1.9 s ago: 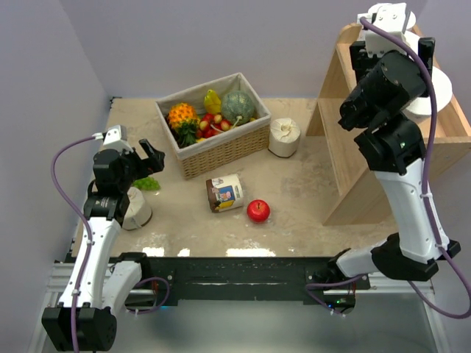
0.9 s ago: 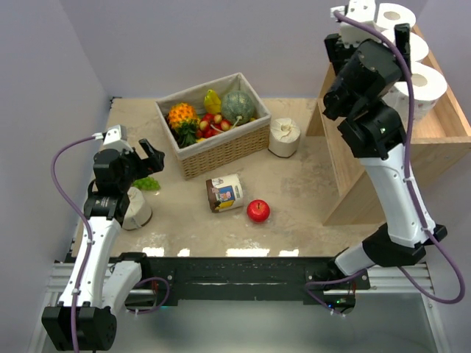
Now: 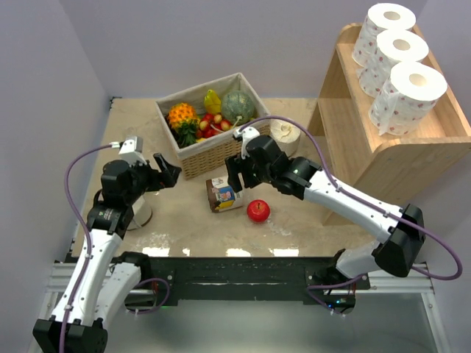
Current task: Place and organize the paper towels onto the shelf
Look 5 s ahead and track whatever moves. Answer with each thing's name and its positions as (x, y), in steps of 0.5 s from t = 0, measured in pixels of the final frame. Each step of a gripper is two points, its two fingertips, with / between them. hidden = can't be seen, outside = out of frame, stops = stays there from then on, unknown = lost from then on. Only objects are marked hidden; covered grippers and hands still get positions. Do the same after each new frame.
wrapped paper roll with colorful label: (224, 193) (224, 193) (224, 193) (220, 193) (208, 193) (201, 193) (201, 193) (201, 193) (210, 192) (251, 150) (313, 111)
robot's left gripper: (158, 171)/(180, 168) (186, 186)/(202, 184) (197, 195)/(212, 194) (188, 195)/(201, 191) (175, 204)/(188, 199) (161, 195)/(181, 187) (116, 169)/(139, 153) (113, 174)/(137, 158) stops
robot's right gripper: (229, 181)/(247, 173) (229, 177)/(246, 170) (231, 181)/(248, 173) (230, 186)/(247, 178) (216, 192)/(230, 185) (201, 191)/(216, 183) (183, 197)/(198, 187) (186, 199)/(200, 189) (198, 197)/(206, 189) (232, 156)/(240, 149) (301, 111)/(311, 106)

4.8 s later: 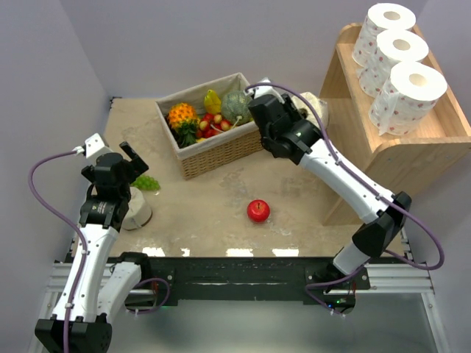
wrapped paper roll with colorful label: (309, 114) (322, 105) (330, 100) (333, 101) (335, 102) (336, 103) (337, 103) (345, 103) (351, 104) stops
robot's right gripper: (288, 121)/(298, 115) (308, 105)/(318, 99) (312, 106)/(321, 100) (314, 104)/(326, 96) (318, 100)/(336, 88) (303, 97)/(316, 87) (311, 101)/(317, 96) (322, 101)/(328, 97) (331, 99)/(337, 95) (313, 96)/(324, 88) (278, 130)/(294, 114)

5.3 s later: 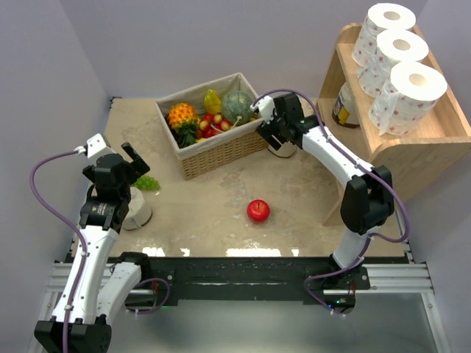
cream wrapped paper roll: (284, 138) (284, 138) (284, 138) (284, 138) (286, 142) (291, 147) (313, 130) (330, 125) (342, 125) (345, 127) (346, 128)
robot's right gripper: (274, 141)/(288, 126) (274, 147)/(286, 133) (275, 145)/(286, 131) (276, 146)/(285, 134) (278, 150)/(285, 142) (278, 153)/(286, 145) (297, 135)/(306, 127) (315, 131)/(326, 124) (327, 129)/(343, 119) (324, 125)/(344, 113) (312, 131)/(321, 124)

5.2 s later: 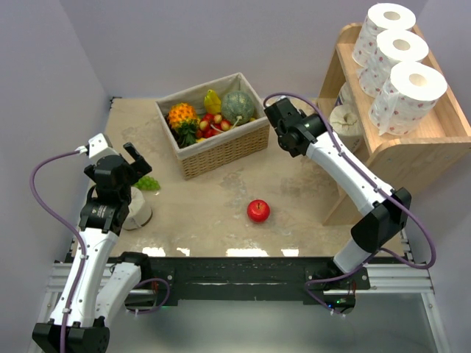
cream wrapped paper roll: (346, 128) (351, 130) (357, 132) stops
cream wrapped paper roll: (132, 208) (132, 208) (132, 208) (132, 208) (132, 208) (132, 208) (132, 208) (136, 207) (167, 201) (197, 198) (202, 199)
robot's left gripper: (116, 172)/(141, 157) (117, 172)/(142, 157) (117, 172)/(142, 157) (115, 172)/(140, 158) (112, 187)/(136, 171) (118, 196)/(139, 183) (123, 203)/(141, 189) (128, 203)/(138, 195) (153, 187)/(164, 184) (197, 192)/(209, 193) (194, 177)/(221, 179)
robot's right gripper: (316, 139)/(320, 135) (330, 135)/(335, 132) (335, 135)/(339, 131) (317, 135)/(324, 129) (281, 143)/(302, 129) (281, 145)/(304, 131) (281, 147)/(304, 133) (281, 148)/(304, 133) (282, 148)/(305, 133) (281, 147)/(304, 133) (272, 145)/(295, 132)

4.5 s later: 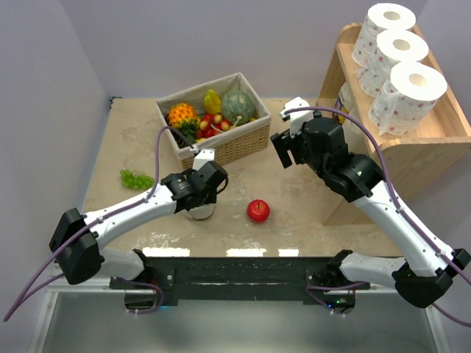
cream wrapped paper roll: (199, 199) (202, 199) (202, 199) (202, 199) (202, 199) (204, 199) (204, 199) (233, 180) (286, 150) (323, 133) (327, 151)
robot's left gripper: (198, 192)/(210, 193) (191, 176)/(219, 177) (127, 175)/(154, 164) (110, 178)/(136, 163) stops
robot's right gripper: (281, 147)/(304, 133) (269, 146)/(292, 133) (209, 179)/(225, 165) (190, 199)/(204, 184) (187, 210)/(200, 195) (189, 209)/(201, 195) (193, 206)/(199, 198) (193, 185)/(199, 177) (255, 149)/(263, 143) (301, 137)/(311, 132) (307, 149)/(317, 145)

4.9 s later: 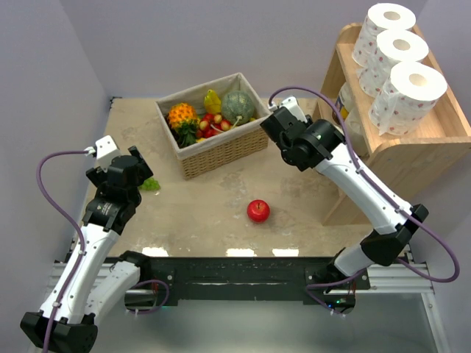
cream wrapped paper roll: (326, 151) (330, 156) (334, 159) (338, 162) (341, 164) stops
robot's right gripper: (307, 149)/(317, 144) (310, 152)/(320, 148) (316, 152)/(328, 148) (326, 150)/(341, 148) (330, 149)/(350, 146) (328, 141)/(351, 138) (327, 138)/(344, 136) (327, 137)/(346, 134) (331, 145)/(346, 142) (331, 137)/(355, 133) (316, 137)/(325, 134)

